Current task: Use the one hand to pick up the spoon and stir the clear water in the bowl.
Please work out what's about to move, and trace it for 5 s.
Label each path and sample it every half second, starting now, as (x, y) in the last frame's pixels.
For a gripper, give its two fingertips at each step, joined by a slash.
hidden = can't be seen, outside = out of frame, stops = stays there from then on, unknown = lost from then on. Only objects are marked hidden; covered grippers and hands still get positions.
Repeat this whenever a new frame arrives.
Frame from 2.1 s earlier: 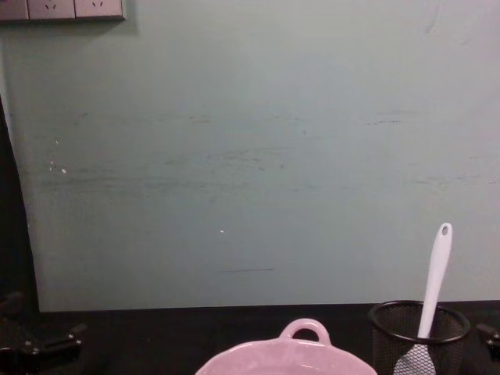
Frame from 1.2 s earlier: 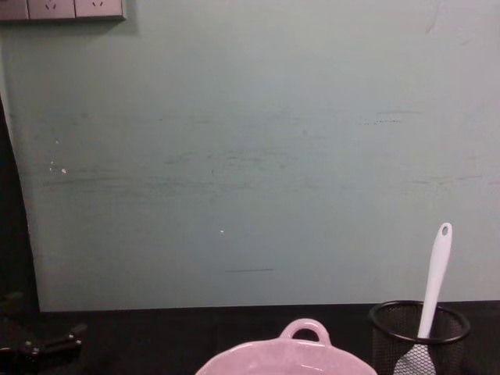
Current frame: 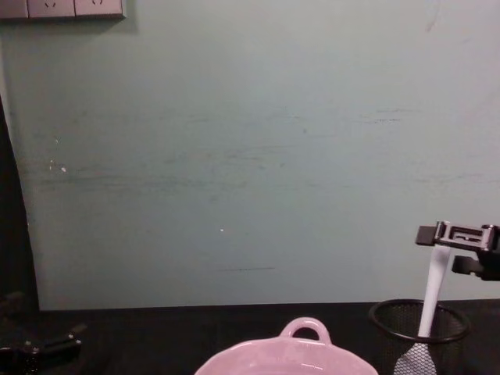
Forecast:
white silicone spatula: (429, 311) (429, 311) (429, 311) (428, 310) (414, 287) (381, 232) (348, 177) (314, 247) (290, 301) (288, 307) (303, 301)
robot's right gripper: (420, 236)/(454, 261) (407, 234)/(441, 258) (413, 239)/(435, 254) (424, 245)/(430, 250) (424, 226)/(430, 227) (419, 127)/(424, 127) (342, 75)/(347, 75) (292, 175)/(297, 172) (279, 244)/(283, 241) (242, 243)/(248, 240) (276, 228)/(282, 224)

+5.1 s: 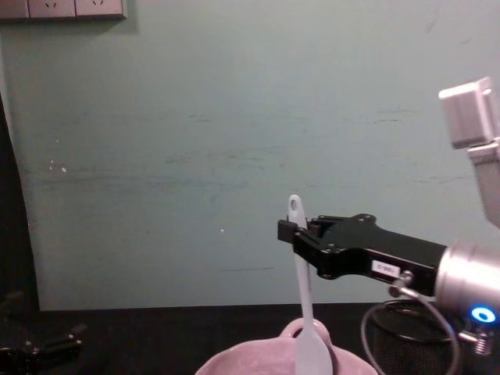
white silicone spatula: (306, 300) (281, 313) (262, 311) (293, 302) (312, 298) (311, 297) (310, 296) (296, 298) (272, 300) (261, 304) (268, 312)
robot's right gripper: (284, 228)/(290, 224) (262, 253)/(267, 250) (222, 241)/(228, 238) (278, 221)/(284, 218) (268, 247)/(274, 245) (221, 239)/(228, 236) (268, 216)/(274, 213) (280, 248)/(286, 245) (214, 246)/(221, 244) (257, 221)/(264, 218) (287, 229)/(293, 226)

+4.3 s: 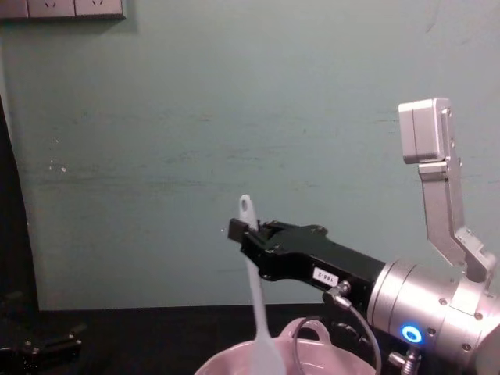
white silicone spatula: (258, 302) (265, 309) (273, 316) (269, 325) (263, 309) (243, 309) (271, 296) (319, 302) (293, 318) (260, 316) (302, 301)
pink bowl with handle: (286, 361) (286, 361) (287, 362) (291, 366) stops
robot's right gripper: (236, 226)/(243, 223) (284, 219)/(291, 216) (271, 257)/(276, 254) (240, 283)/(245, 280) (234, 251)/(240, 249) (221, 245)/(227, 243) (251, 224)/(258, 221) (295, 234)/(301, 231) (274, 274)/(279, 271) (227, 260)/(233, 257) (273, 228)/(279, 225)

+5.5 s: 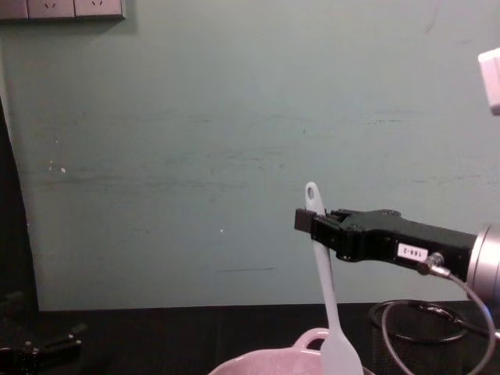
white silicone spatula: (330, 293) (326, 275) (365, 221) (413, 208) (424, 252) (425, 287) (426, 300) (428, 304) (429, 307) stops
robot's right gripper: (300, 217)/(306, 215) (299, 192)/(305, 191) (355, 116)/(360, 118) (428, 116)/(433, 119) (425, 169)/(430, 172) (426, 210)/(430, 213) (426, 227)/(430, 230) (424, 236)/(428, 240) (416, 230)/(430, 240) (407, 230)/(438, 246) (422, 251)/(468, 239)

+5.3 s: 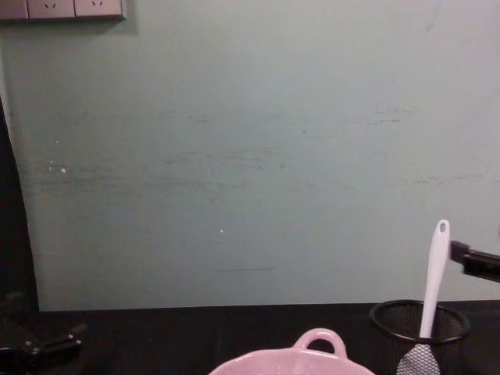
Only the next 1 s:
robot's right gripper: (454, 250)/outside outside outside

